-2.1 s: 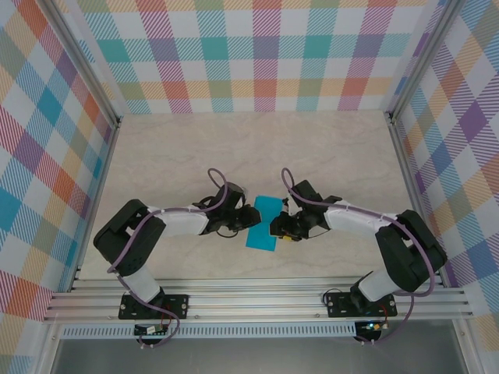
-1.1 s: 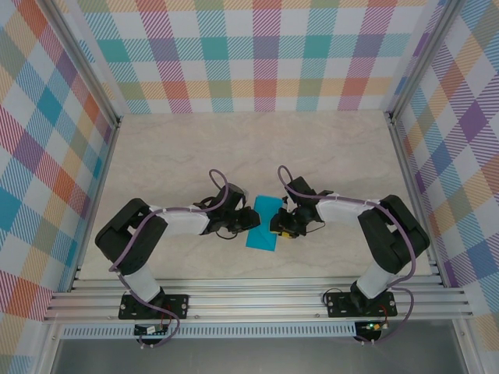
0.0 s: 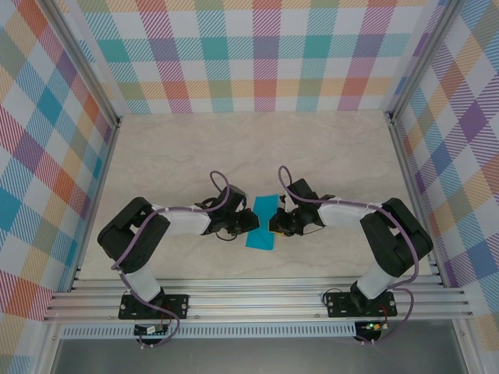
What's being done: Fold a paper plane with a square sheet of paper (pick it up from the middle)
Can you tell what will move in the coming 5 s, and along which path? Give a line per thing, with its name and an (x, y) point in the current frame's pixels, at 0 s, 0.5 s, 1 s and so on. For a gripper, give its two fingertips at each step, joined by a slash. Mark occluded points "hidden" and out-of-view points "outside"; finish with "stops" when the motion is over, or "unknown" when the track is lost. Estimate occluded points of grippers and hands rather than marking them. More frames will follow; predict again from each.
blue paper: (264, 223) (278, 214) (292, 208) (278, 217) (270, 221) (270, 221) (270, 221) (270, 221) (273, 221) stops
robot's left gripper: (255, 227)/(258, 225) (244, 216)/(248, 214) (209, 216)/(216, 213) (198, 222)/(205, 219) (205, 229)/(214, 225) (247, 219)/(254, 217) (255, 222)/(262, 220) (253, 223)/(261, 221) (261, 218)/(268, 217) (262, 217)/(267, 216) (264, 222)/(266, 221)
robot's right gripper: (269, 230)/(272, 231) (277, 217)/(277, 217) (303, 210)/(303, 209) (269, 228)/(272, 227) (252, 230)/(265, 228) (282, 219)/(296, 223) (282, 224)/(294, 228) (280, 228)/(291, 232) (279, 235)/(289, 239) (287, 227)/(298, 232) (285, 227)/(297, 232)

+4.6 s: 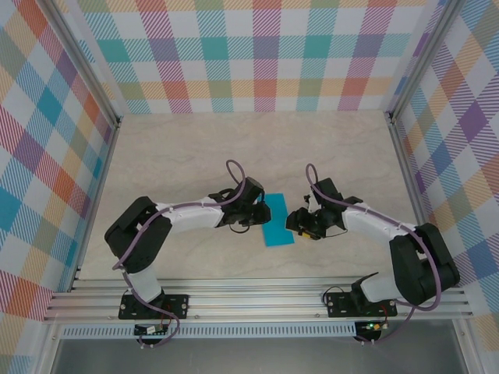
robot's left gripper: (264, 217)/(268, 217) (263, 222)/(265, 222) (262, 223)/(265, 223) (262, 223)/(266, 223) (263, 224)/(274, 226) (273, 231)/(289, 242) (276, 232)/(285, 238) (279, 237)/(279, 237) (279, 235)/(279, 235) (278, 234)/(278, 235) (276, 233)/(276, 233)
robot's right gripper: (287, 228)/(298, 233) (284, 225)/(296, 230) (280, 225)/(291, 230) (280, 217)/(288, 221) (283, 218)/(284, 218) (282, 218)/(283, 219) (281, 216)/(282, 217) (281, 217)/(284, 218) (285, 212)/(289, 214) (279, 206)/(281, 207) (277, 211)/(279, 212)

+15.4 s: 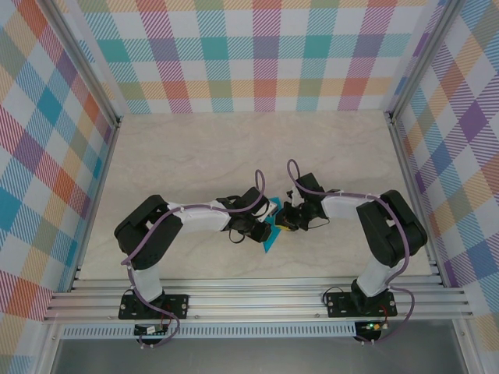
robot's right gripper: (275, 224)/(277, 225) (277, 224)/(279, 225) (278, 216)/(280, 217) (279, 223)/(281, 224) (276, 220)/(278, 221) (276, 227)/(278, 228) (274, 232)/(276, 233) (273, 234)/(275, 235) (272, 237)/(274, 238) (271, 239)/(273, 239) (268, 242)/(270, 243)

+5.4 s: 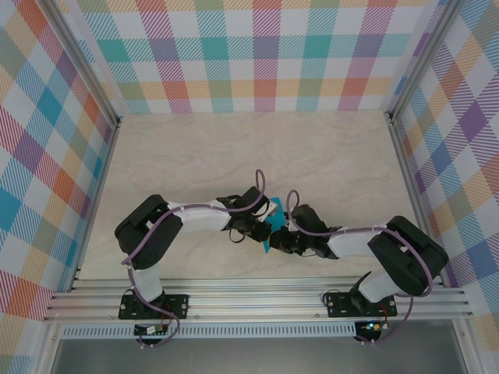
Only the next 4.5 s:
robot's left gripper: (265, 234)/(267, 234) (266, 233)/(267, 234) (266, 233)/(267, 234) (266, 233)/(267, 234) (266, 233)/(267, 234) (266, 233)/(267, 234) (263, 233)/(268, 235) (258, 221)/(266, 225) (262, 230)/(262, 230) (261, 229)/(261, 229)
robot's right gripper: (268, 243)/(270, 244) (266, 246)/(268, 247) (264, 247)/(266, 248) (264, 249)/(266, 249) (263, 249)/(266, 250) (270, 245)/(275, 246) (280, 228)/(284, 230) (272, 225)/(274, 226) stops

